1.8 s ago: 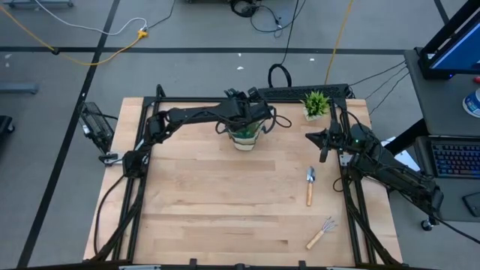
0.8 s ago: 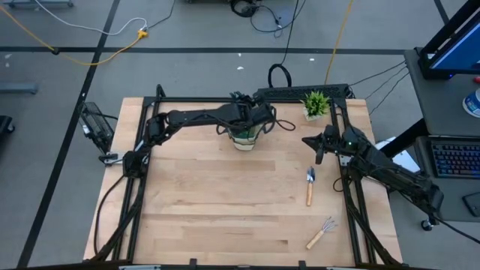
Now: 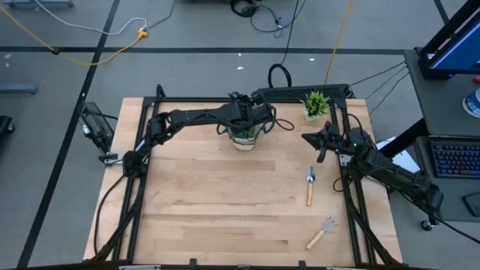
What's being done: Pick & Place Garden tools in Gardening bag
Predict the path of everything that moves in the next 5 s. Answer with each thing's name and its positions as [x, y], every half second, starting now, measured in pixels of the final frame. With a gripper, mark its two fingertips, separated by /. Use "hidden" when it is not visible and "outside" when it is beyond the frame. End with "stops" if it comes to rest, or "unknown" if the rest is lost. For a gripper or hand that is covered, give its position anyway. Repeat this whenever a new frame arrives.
robot's left gripper: [241, 94]/[239, 95] [243, 96]/[240, 97] [245, 96]/[240, 99] [246, 93]/[240, 98] [244, 80]/[238, 87] [220, 67]/[222, 77] [201, 78]/[208, 88] [186, 93]/[193, 101] [182, 108]/[188, 115] [178, 115]/[184, 122] [184, 130]/[187, 138]
robot's right gripper: [302, 135]/[302, 135] [302, 135]/[302, 135] [302, 135]/[302, 135] [302, 135]/[302, 135] [302, 135]/[302, 135] [303, 134]/[303, 134] [302, 140]/[302, 140] [310, 139]/[310, 139] [317, 139]/[317, 139] [315, 131]/[315, 131] [303, 142]/[303, 142]

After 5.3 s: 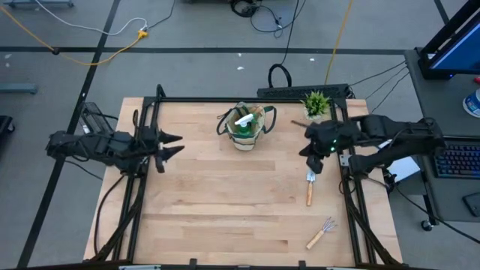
wooden-handled trowel: [310, 185] [310, 185] [310, 185] [310, 185] [310, 185] [310, 185] [310, 185] [309, 186] [305, 187] [290, 178] [276, 164]
robot's left gripper: [184, 138]/[186, 147] [178, 144]/[178, 154] [173, 144]/[172, 154] [171, 144]/[171, 153] [171, 144]/[171, 153] [171, 144]/[171, 153] [171, 144]/[171, 153] [171, 144]/[171, 153] [171, 144]/[171, 153] [171, 144]/[171, 153] [175, 142]/[175, 152]
robot's right gripper: [300, 153]/[300, 153] [310, 174]/[310, 174] [313, 173]/[313, 173] [310, 184]/[318, 182] [304, 190]/[315, 188] [306, 196]/[316, 195] [305, 195]/[313, 195] [311, 198]/[313, 198] [305, 198]/[307, 198] [291, 193]/[293, 193] [272, 179]/[273, 178]

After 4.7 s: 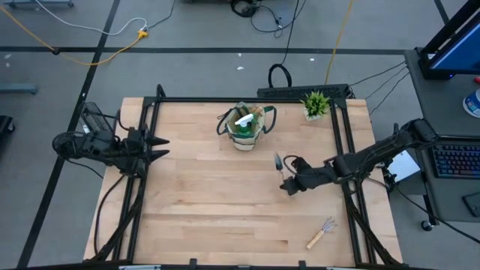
wooden-handled trowel: [281, 173] [272, 157] [271, 139] [274, 126] [275, 119] [277, 116] [267, 112] [253, 126] [244, 140] [241, 147] [241, 149]
robot's left gripper: [171, 143]/[171, 152] [182, 145]/[183, 154] [195, 147]/[195, 156] [204, 151]/[203, 158] [204, 150]/[204, 157] [205, 152]/[204, 158] [202, 144]/[199, 148] [202, 133]/[199, 136] [220, 143]/[218, 147] [234, 148]/[235, 152] [246, 152]/[246, 156]
robot's right gripper: [281, 187]/[282, 186] [268, 170]/[268, 170] [267, 149]/[268, 147] [272, 130]/[273, 127] [277, 114]/[279, 111] [279, 108]/[280, 105] [272, 103]/[273, 101] [257, 117]/[257, 116] [245, 133]/[244, 133] [242, 139]/[242, 139] [242, 141]/[241, 141]

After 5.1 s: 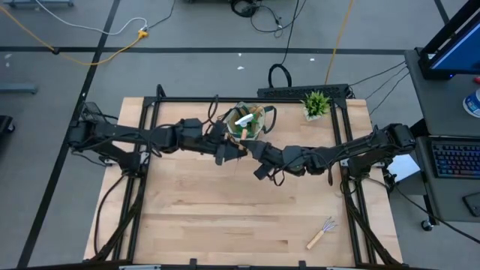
wooden-handled trowel: [241, 149] [240, 151] [239, 151] [239, 153] [238, 154] [236, 144] [232, 137] [229, 130] [229, 128] [230, 126] [231, 120]
robot's left gripper: [246, 150]/[247, 154] [246, 149]/[246, 152] [244, 150]/[245, 151] [243, 154]/[244, 155] [243, 153]/[243, 155] [242, 143]/[242, 145] [238, 134]/[238, 136] [235, 127]/[235, 129] [236, 123]/[235, 126] [236, 122]/[236, 125] [236, 116]/[237, 120]
robot's right gripper: [242, 142]/[241, 141] [242, 143]/[241, 143] [242, 143]/[241, 143] [244, 138]/[243, 136] [261, 112]/[261, 108] [277, 99]/[277, 99] [290, 99]/[290, 99] [286, 118]/[286, 118] [288, 141]/[288, 141] [291, 151]/[291, 151] [295, 158]/[295, 158]

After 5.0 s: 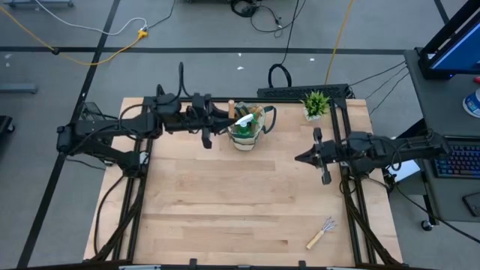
wooden-handled trowel: [231, 119] [236, 104] [248, 89] [249, 85] [249, 82] [248, 82] [248, 87] [248, 91] [251, 100] [253, 107] [253, 110]
robot's left gripper: [237, 116]/[237, 119] [241, 96]/[242, 100] [257, 79]/[259, 84] [253, 68]/[256, 71] [247, 65]/[251, 67] [253, 76]/[257, 78] [250, 81]/[254, 82] [252, 84]/[255, 86] [259, 93]/[262, 95] [258, 102]/[261, 104] [258, 106]/[261, 109]

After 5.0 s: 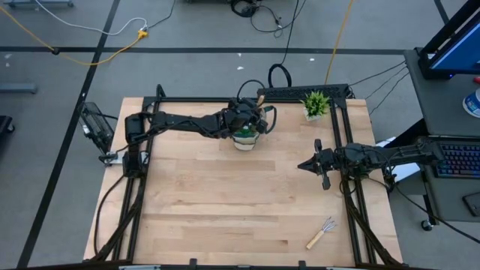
robot's left gripper: [258, 106]/[261, 108] [257, 106]/[261, 109] [256, 93]/[261, 96] [255, 94]/[258, 99] [258, 118]/[260, 124] [259, 128]/[261, 134] [259, 138]/[261, 144] [259, 146]/[260, 152] [258, 152]/[258, 158] [257, 158]/[257, 164] [254, 172]/[252, 178]
robot's right gripper: [298, 167]/[298, 167] [298, 167]/[298, 167] [298, 167]/[298, 167] [298, 167]/[298, 167] [301, 177]/[301, 177] [308, 189]/[308, 189] [308, 189]/[308, 189] [311, 195]/[311, 195] [326, 210]/[326, 210] [331, 224]/[331, 224] [323, 230]/[323, 230]

